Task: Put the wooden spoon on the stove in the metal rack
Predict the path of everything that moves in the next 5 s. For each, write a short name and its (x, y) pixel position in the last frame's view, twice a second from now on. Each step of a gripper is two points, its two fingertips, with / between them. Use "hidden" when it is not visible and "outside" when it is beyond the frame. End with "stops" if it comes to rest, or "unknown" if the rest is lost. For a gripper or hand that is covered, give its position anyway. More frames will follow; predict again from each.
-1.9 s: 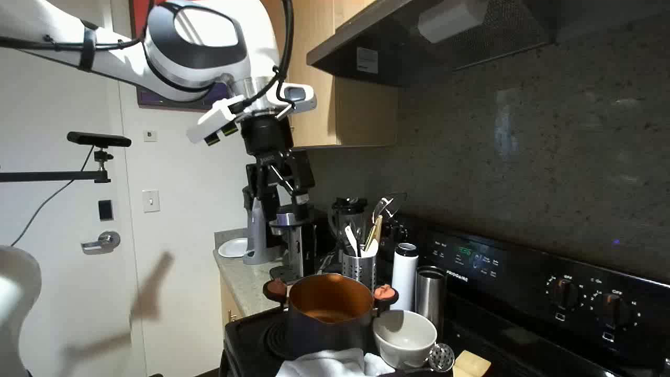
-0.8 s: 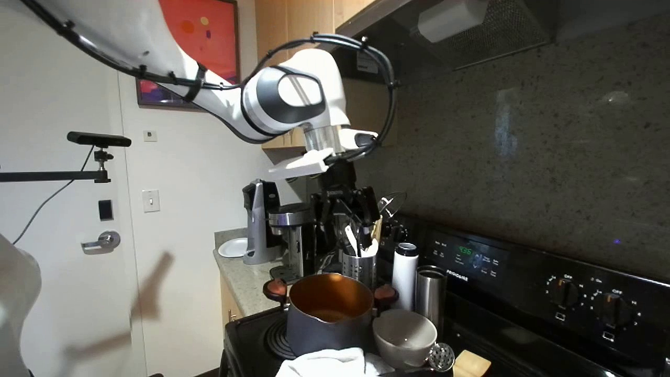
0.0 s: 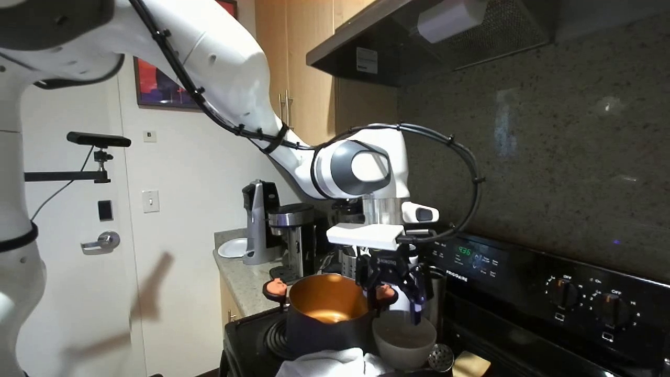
wooden spatula: (469, 367) (469, 367) (469, 367) (469, 367) (469, 367) (469, 367) (469, 367) (469, 367) (467, 367) (456, 367) (440, 359)
gripper: (416, 321)/(375, 309) (426, 357)/(384, 340) outside/(387, 366) outside/(397, 365) outside/(396, 362) outside/(400, 376) outside outside outside outside outside/(415, 373)

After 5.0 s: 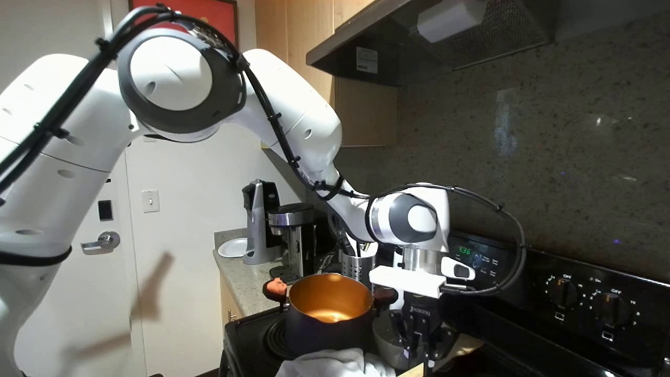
wooden spatula: (440, 359) (438, 338) (428, 301) (413, 265) (391, 229) (367, 208) (352, 203) (349, 204) (350, 201) (354, 175) (357, 175)
gripper: outside/(415, 373) (429, 350)/(416, 348) (431, 298)/(418, 303) (411, 263)/(399, 272) (393, 220)/(382, 230) (368, 190)/(359, 199) (352, 185)/(345, 193) (350, 186)/(344, 194) (351, 184)/(345, 192) (358, 152)/(354, 159) (359, 155)/(357, 161)

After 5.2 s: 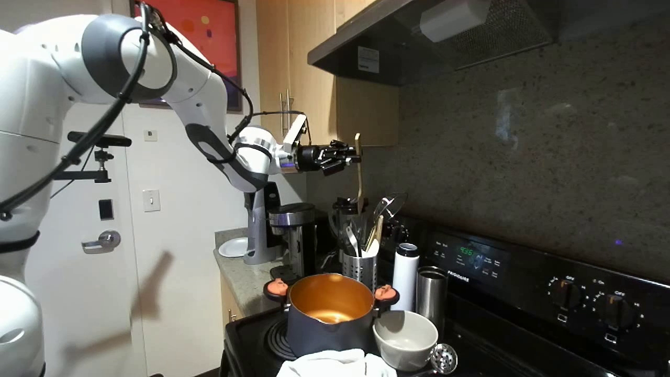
wooden spatula: (359, 176) (363, 187) (363, 197) (363, 205) (363, 211) (363, 210) (364, 207) (367, 206) stops
gripper: (361, 154)/(360, 159) (365, 164)/(364, 170) (366, 172)/(365, 176) (366, 181)/(366, 185) (366, 187)/(366, 191) (366, 187)/(365, 190) (366, 183)/(365, 185) (370, 180)/(371, 182) (377, 177)/(379, 179) (374, 173)/(376, 175) (382, 170)/(384, 172)

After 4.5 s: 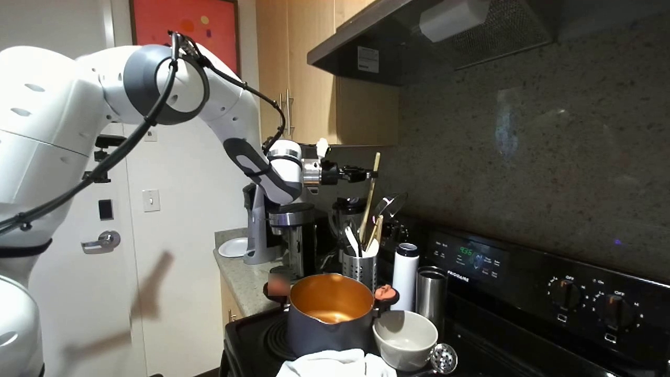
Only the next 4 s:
wooden spatula: (368, 200) (368, 204) (368, 208) (369, 212) (379, 226) stops
gripper: (374, 173)/(376, 175) (381, 170)/(384, 172) (381, 176)/(383, 177) (375, 185)/(378, 187) (372, 188)/(376, 191) (368, 182)/(374, 188) (375, 168)/(378, 175) (374, 175)/(372, 187) (365, 179)/(356, 196)

